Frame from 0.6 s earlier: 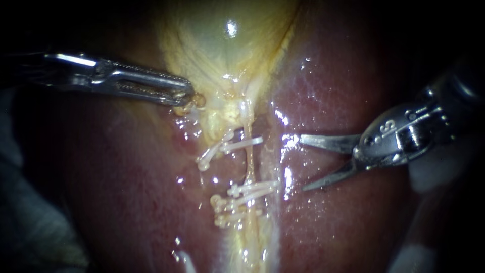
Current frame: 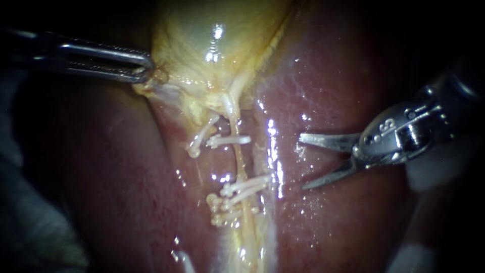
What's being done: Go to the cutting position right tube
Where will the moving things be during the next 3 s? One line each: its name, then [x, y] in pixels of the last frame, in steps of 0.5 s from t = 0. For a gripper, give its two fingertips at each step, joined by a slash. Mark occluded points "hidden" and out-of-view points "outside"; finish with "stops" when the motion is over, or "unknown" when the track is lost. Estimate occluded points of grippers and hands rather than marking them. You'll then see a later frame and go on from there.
right gripper: [299, 138]/[302, 188] [281, 140]/[278, 186] [263, 141]/[254, 184] [245, 143]/[230, 182] [223, 150]/[221, 186] [197, 154]/[202, 188] [189, 165]/[198, 199]

